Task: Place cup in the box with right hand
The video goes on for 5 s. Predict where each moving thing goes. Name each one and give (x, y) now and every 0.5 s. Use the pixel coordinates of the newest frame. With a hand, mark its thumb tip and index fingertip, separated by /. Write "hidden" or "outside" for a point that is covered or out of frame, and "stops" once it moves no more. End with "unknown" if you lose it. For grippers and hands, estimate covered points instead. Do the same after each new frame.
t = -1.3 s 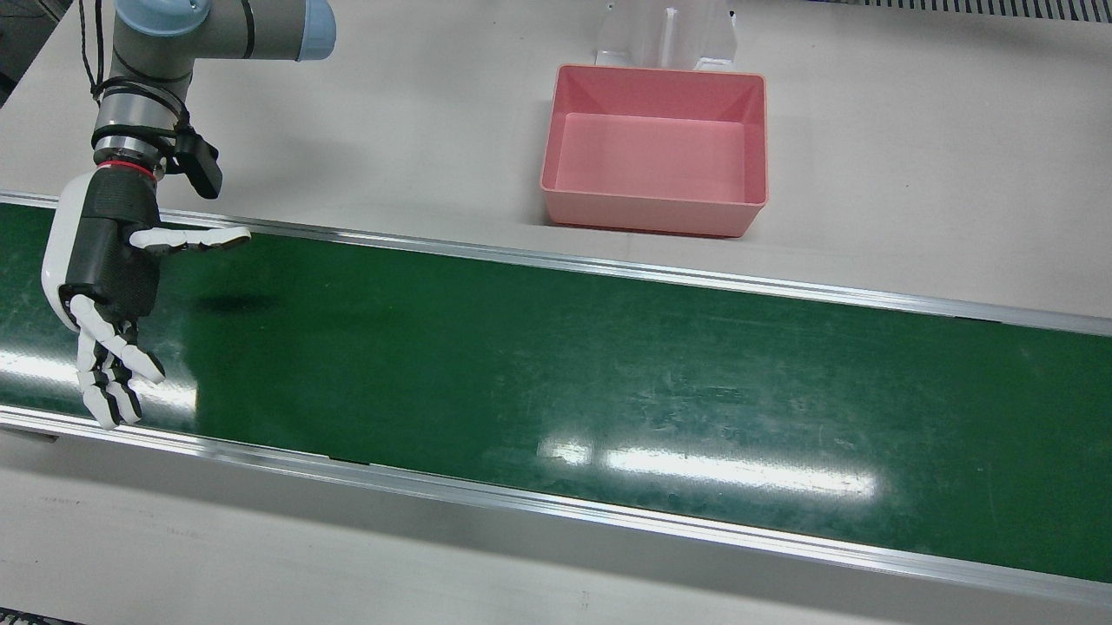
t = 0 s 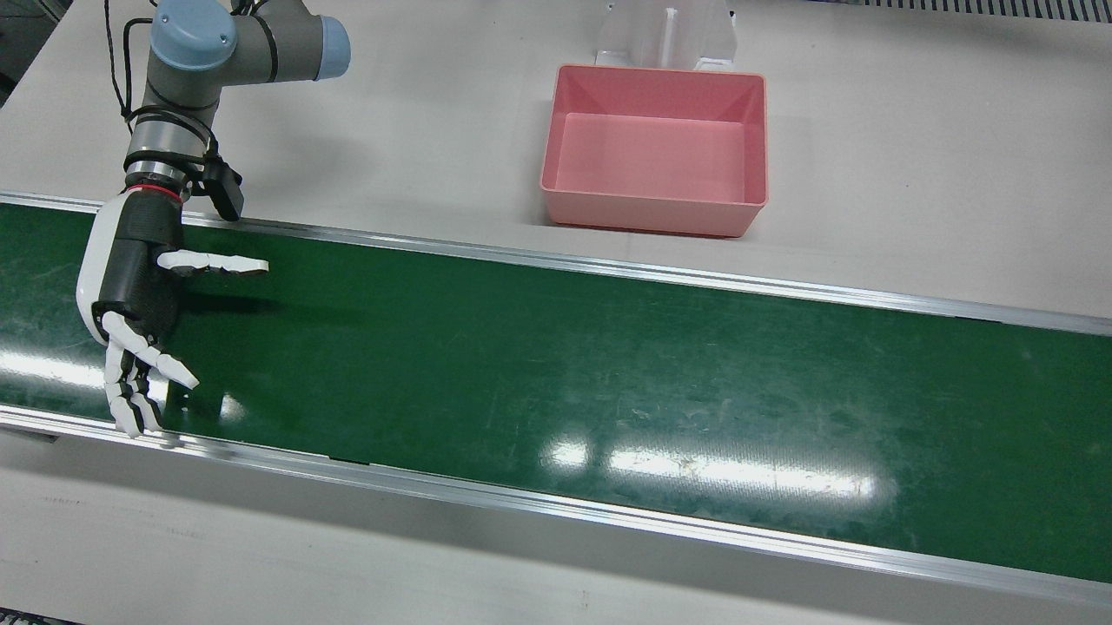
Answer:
light blue plastic cup: hidden hidden (1034, 417) (936, 403) (838, 389) (745, 376) (652, 363) (572, 352) (485, 340) (367, 326) (257, 312)
robot hand: (268, 266)/(196, 384) (268, 278)/(197, 388) (269, 287)/(199, 392) (277, 276)/(207, 388) (284, 268)/(215, 385) (287, 272)/(218, 385) (290, 276)/(222, 385) (293, 266)/(227, 381) (295, 259)/(230, 378) (291, 268)/(228, 381) (286, 278)/(224, 382)

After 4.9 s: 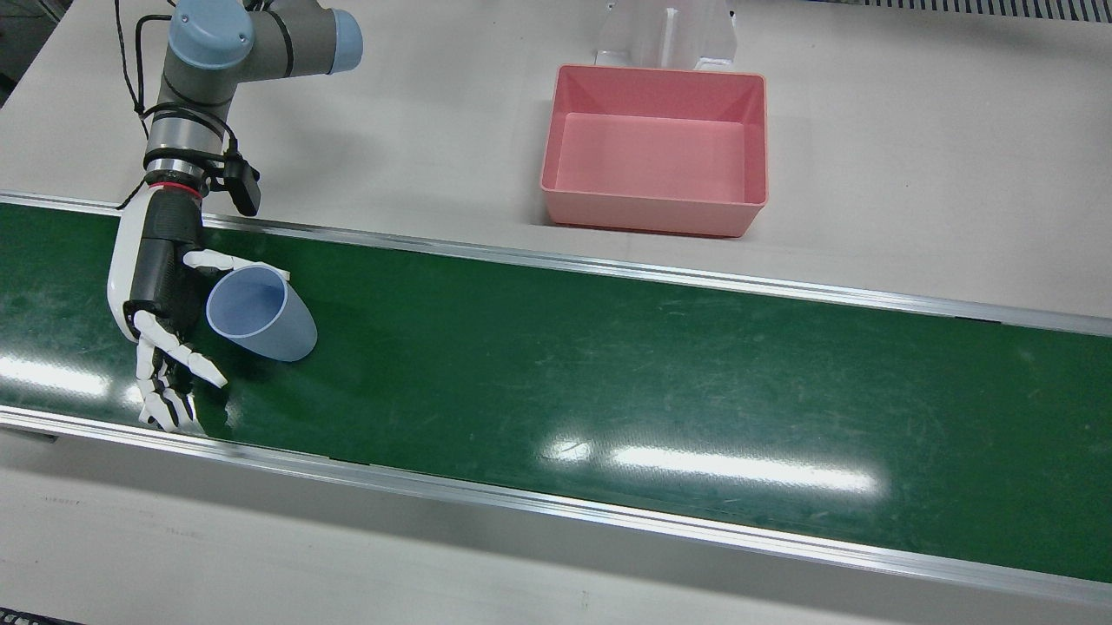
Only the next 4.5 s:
light blue plastic cup: (262, 312) (218, 307) (186, 291) (248, 193) (348, 105) (572, 48) (627, 110) (641, 163) (651, 168) (660, 173)
robot hand: (288, 276)/(226, 384) (267, 289)/(214, 368) (255, 288)/(212, 343) (314, 186)/(286, 249) (401, 91)/(394, 160) (580, 18)/(617, 89) (635, 12)/(669, 95) (607, 28)/(625, 123) (499, 55)/(496, 160) (390, 81)/(367, 197)

